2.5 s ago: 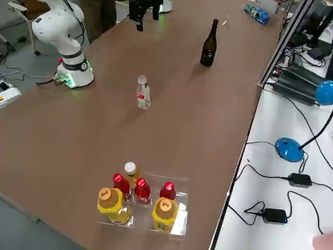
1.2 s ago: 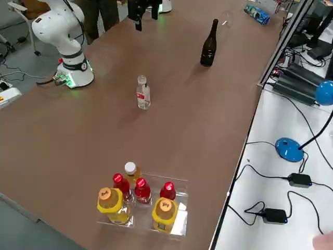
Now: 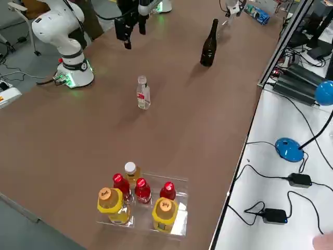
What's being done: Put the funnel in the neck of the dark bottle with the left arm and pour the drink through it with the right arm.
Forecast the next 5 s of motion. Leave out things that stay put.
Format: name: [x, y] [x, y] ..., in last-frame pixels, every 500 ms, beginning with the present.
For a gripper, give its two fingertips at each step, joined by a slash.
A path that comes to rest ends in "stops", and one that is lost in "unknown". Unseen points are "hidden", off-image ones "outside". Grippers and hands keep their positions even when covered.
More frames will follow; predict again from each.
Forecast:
clear funnel: [225, 24] [231, 17] [237, 9] [235, 4] [232, 1] [228, 1] [223, 1] [222, 2] [222, 4] [221, 5] [218, 6]
left gripper: [129, 48]/[143, 34] [121, 60]/[130, 42] [113, 71]/[118, 51] [128, 86]/[125, 65] [137, 96]/[128, 76] [140, 101]/[129, 85] [144, 107]/[129, 94] [147, 108]/[130, 96] [149, 108]/[131, 97] [150, 108]/[133, 98] [152, 106]/[134, 96]

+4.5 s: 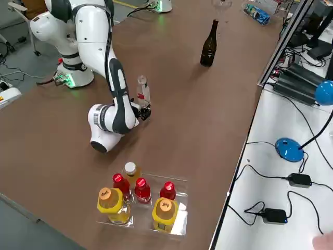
left gripper: [150, 108]/[133, 98] [152, 106]/[134, 96] [152, 105]/[134, 96] [150, 105]/[133, 95] [150, 103]/[133, 94] [150, 102]/[134, 94] [149, 101]/[134, 94] [149, 100]/[135, 94] [148, 99]/[135, 94] stops

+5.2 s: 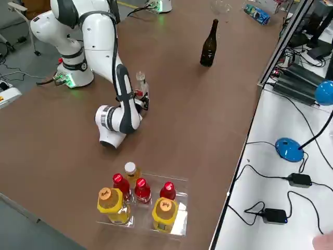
clear bottle with red label: [142, 90] [144, 84] [146, 79] [149, 73] [154, 65] [165, 54] [176, 44] [185, 36] [189, 30] [191, 21] [192, 12]
left gripper: [148, 96]/[136, 92] [149, 93]/[138, 87] [151, 89]/[141, 83] [153, 82]/[144, 73] [158, 73]/[148, 61] [167, 62]/[159, 51] [177, 52]/[170, 41] [185, 43]/[179, 32] [189, 35]/[185, 25] [190, 26]/[187, 16] [190, 17]/[188, 7]
right gripper: outside outside [214, 0]/[227, 6] [213, 2]/[228, 8] [211, 4]/[227, 11] [210, 9]/[225, 15] [208, 13]/[222, 19] [207, 15]/[220, 22] [208, 14]/[220, 21] [211, 14]/[219, 20] [213, 15]/[219, 19]

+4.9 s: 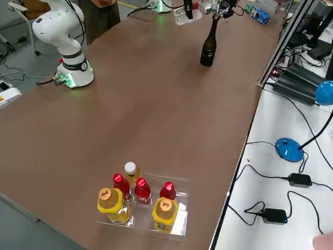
clear bottle with red label: [193, 13] [191, 7] [192, 4] [193, 2] [195, 1] [198, 1] [202, 1] [204, 1] [209, 1] [212, 1] [213, 1]
left gripper: [190, 19]/[188, 8] [189, 11]/[187, 2] outside outside outside outside outside outside outside outside outside

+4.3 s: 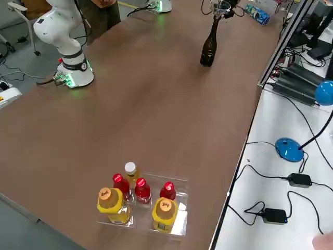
clear bottle with red label: [212, 1] [213, 1] [213, 1] [210, 3] [204, 10] [198, 27] [188, 44] [174, 58] [160, 72] [150, 82] [148, 86]
left gripper: outside outside outside outside [201, 14]/[200, 5] [197, 33]/[193, 23] [189, 50]/[183, 40] [177, 64]/[168, 56] [164, 79]/[154, 72] [155, 89]/[144, 83] [153, 93]/[142, 87]
right gripper: [213, 15]/[219, 19] [213, 15]/[219, 19] [213, 15]/[219, 19] [211, 15]/[222, 20] [211, 15]/[227, 22] [215, 13]/[230, 20] [217, 12]/[232, 19] outside outside outside outside

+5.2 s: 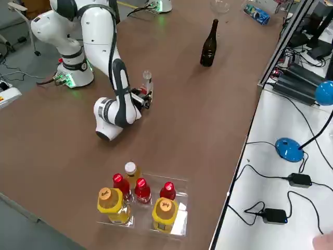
left gripper: [152, 94]/[140, 89] [153, 96]/[139, 89] [153, 98]/[138, 89] [149, 100]/[133, 89] [141, 102]/[126, 90] [137, 92]/[126, 77] [134, 78]/[129, 60] [133, 58]/[137, 39] [133, 41]/[144, 22] [134, 35]/[146, 19] [134, 28]/[149, 15]

